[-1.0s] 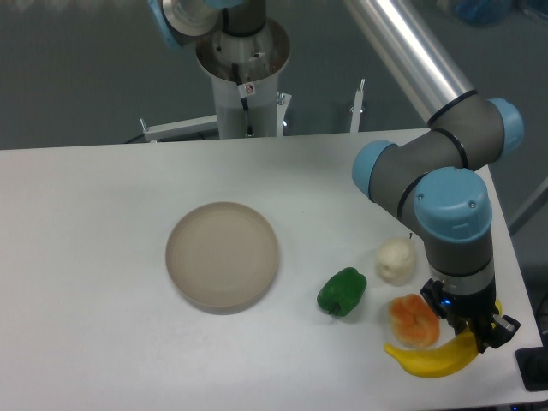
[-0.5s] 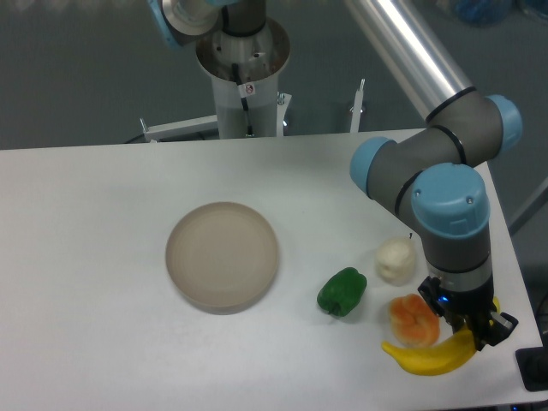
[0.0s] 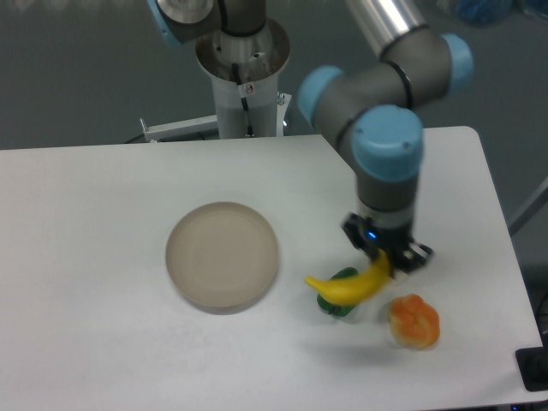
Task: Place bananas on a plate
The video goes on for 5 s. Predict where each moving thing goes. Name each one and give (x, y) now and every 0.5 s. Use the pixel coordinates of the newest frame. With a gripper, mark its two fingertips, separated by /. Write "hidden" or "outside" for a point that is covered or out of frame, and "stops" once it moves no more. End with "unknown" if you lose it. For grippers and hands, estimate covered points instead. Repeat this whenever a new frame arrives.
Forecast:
yellow banana: (361, 280) (340, 261) (321, 259) (276, 257) (252, 258) (232, 259) (223, 260) stops
gripper: (365, 249)/(350, 241) (367, 253)/(352, 245) (348, 250)/(334, 243) (301, 246)/(287, 239) (263, 244)/(250, 239) (252, 247)/(239, 242) (244, 250)/(231, 246) (242, 252)/(229, 247) (241, 252)/(228, 247) (247, 255)/(220, 245) (264, 260)/(222, 246)

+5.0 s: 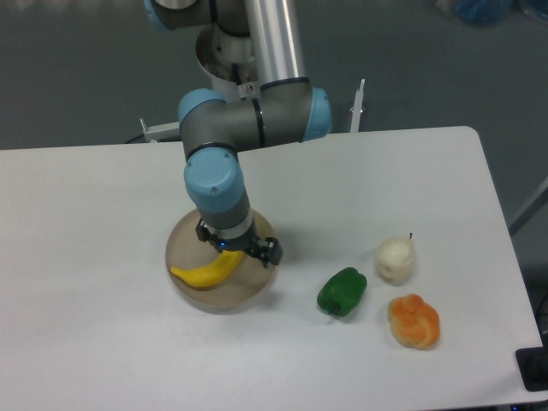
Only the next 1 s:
gripper: (264, 260)/(222, 246) (322, 284)/(273, 275) (394, 275)/(343, 261)

